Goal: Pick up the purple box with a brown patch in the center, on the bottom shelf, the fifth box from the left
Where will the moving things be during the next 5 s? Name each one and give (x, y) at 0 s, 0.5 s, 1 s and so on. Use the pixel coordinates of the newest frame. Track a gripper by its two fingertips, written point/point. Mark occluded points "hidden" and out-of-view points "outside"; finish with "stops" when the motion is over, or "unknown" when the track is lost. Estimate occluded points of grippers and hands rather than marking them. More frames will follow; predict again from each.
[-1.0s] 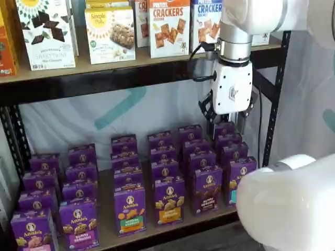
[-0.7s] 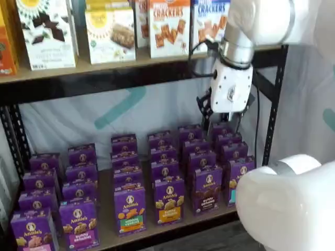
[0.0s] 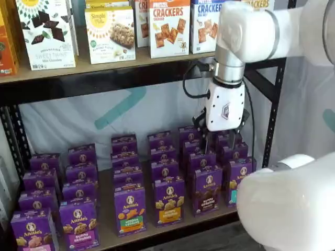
white robot gripper with black fingers: (205, 154)/(232, 150) (202, 168)/(228, 164) (200, 170)/(225, 165) (200, 172)/(223, 167) (200, 174)/(222, 170) (200, 178)/(222, 173) (200, 182)/(222, 177) (200, 182)/(221, 178) (200, 178)/(221, 174) (200, 174)/(220, 170) (200, 172)/(220, 168)

